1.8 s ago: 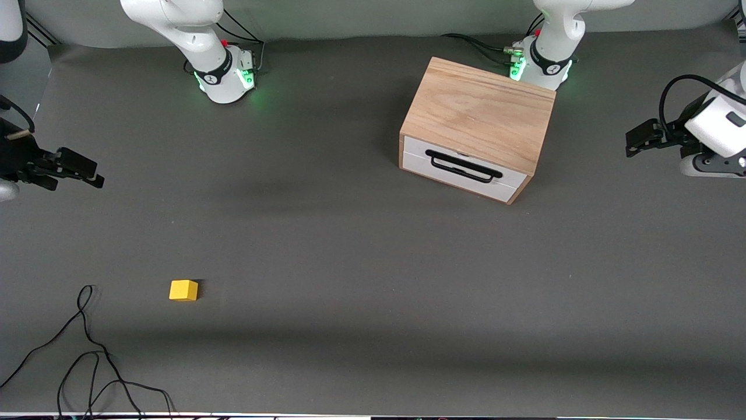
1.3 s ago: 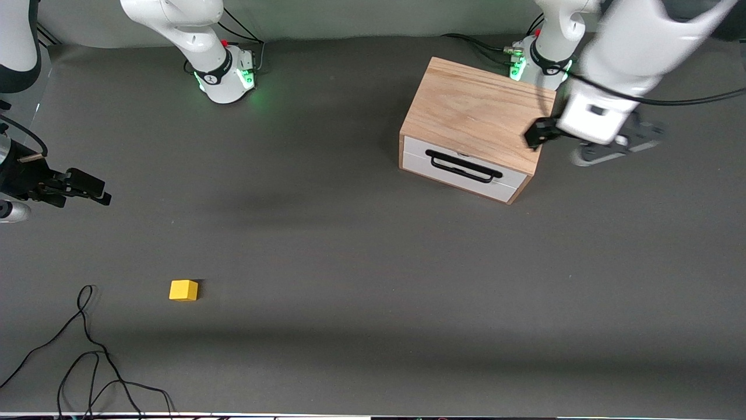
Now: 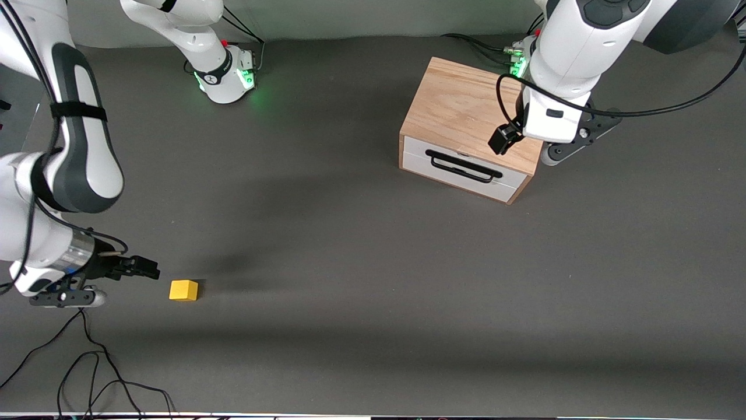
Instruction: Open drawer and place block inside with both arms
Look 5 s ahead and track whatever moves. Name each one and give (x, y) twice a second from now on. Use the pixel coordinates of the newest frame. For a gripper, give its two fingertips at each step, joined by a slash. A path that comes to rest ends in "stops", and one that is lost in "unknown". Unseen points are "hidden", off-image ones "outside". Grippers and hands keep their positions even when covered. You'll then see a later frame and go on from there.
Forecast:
robot's left gripper: (501, 150)/(539, 126) (500, 152)/(536, 127) (500, 152)/(536, 127) (495, 158)/(527, 129) (495, 159)/(527, 130) (494, 161)/(524, 131) (493, 161)/(522, 131) (490, 165)/(517, 132) (440, 168)/(460, 133) (451, 187)/(468, 151) (444, 200)/(460, 167)
robot's right gripper: (121, 276)/(156, 275) (124, 281)/(160, 280) (122, 281)/(158, 280) (123, 281)/(159, 279) (126, 281)/(162, 279) (135, 285)/(170, 283) (138, 288)/(172, 286) (135, 291)/(170, 290) (135, 287)/(170, 286) (132, 287)/(167, 286) (140, 287)/(174, 285)

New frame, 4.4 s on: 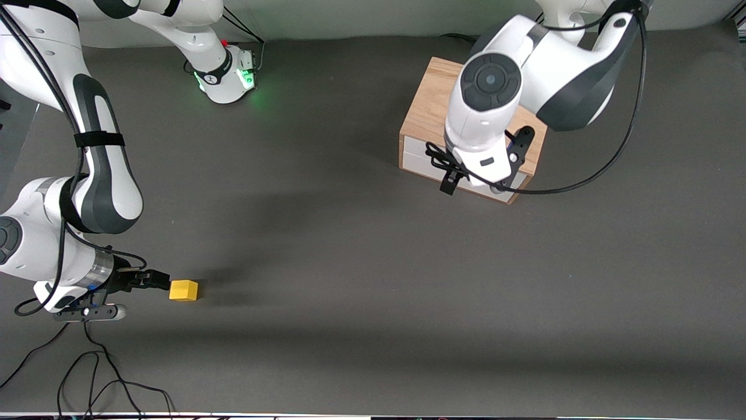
yellow block: (183, 291) (183, 291) (183, 291) (183, 291) (170, 281) (145, 261) (137, 244) (142, 229) (148, 215) (179, 216) (198, 225)
robot's left gripper: (451, 184)/(468, 148) (444, 199)/(460, 165) (449, 203)/(463, 172) (449, 200)/(463, 170) (448, 201)/(462, 171) (447, 207)/(461, 177) (442, 221)/(457, 191) (448, 217)/(463, 186) (449, 212)/(463, 182) (448, 214)/(462, 184) (446, 218)/(460, 188)
robot's right gripper: (131, 288)/(166, 286) (138, 286)/(172, 284) (153, 288)/(184, 287) (169, 289)/(197, 287) (161, 288)/(180, 288) (129, 265)/(150, 263) (104, 237)/(128, 234) (102, 216)/(127, 212) (131, 209)/(157, 207) (167, 214)/(191, 214) (180, 223)/(204, 226)

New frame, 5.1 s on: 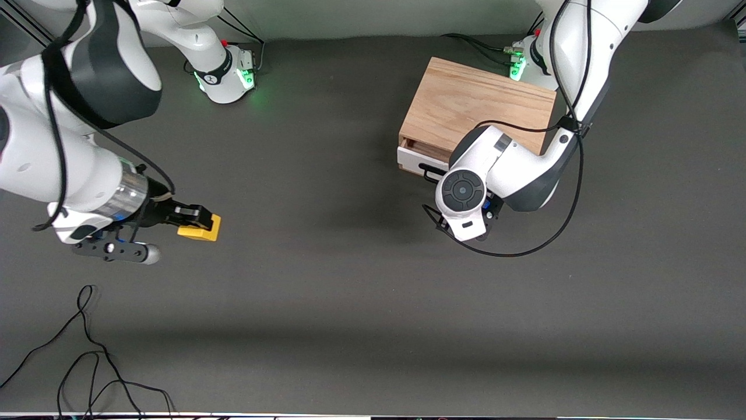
yellow block: (200, 226) (217, 233) (280, 213) (347, 182) (391, 174) (412, 175) (419, 175) stops
white-fronted wooden drawer: (467, 159) (464, 165) (461, 170) (456, 184) stops
robot's left gripper: (446, 218)/(460, 188) (442, 228)/(456, 198) (439, 234)/(453, 204) (427, 260)/(441, 229) (441, 290)/(453, 257) (532, 304)/(545, 268) (612, 262)/(638, 234) (657, 206)/(697, 192) (638, 180)/(686, 173) (643, 174)/(694, 174) (636, 172)/(688, 175)
robot's right gripper: (187, 223)/(210, 226) (203, 229)/(226, 233) (266, 208)/(290, 212) (339, 169)/(363, 173) (381, 168)/(403, 173) (406, 167)/(426, 172) (409, 174)/(428, 180) (414, 173)/(432, 179) (412, 169)/(446, 178) (320, 199)/(361, 206) (135, 222)/(174, 232)

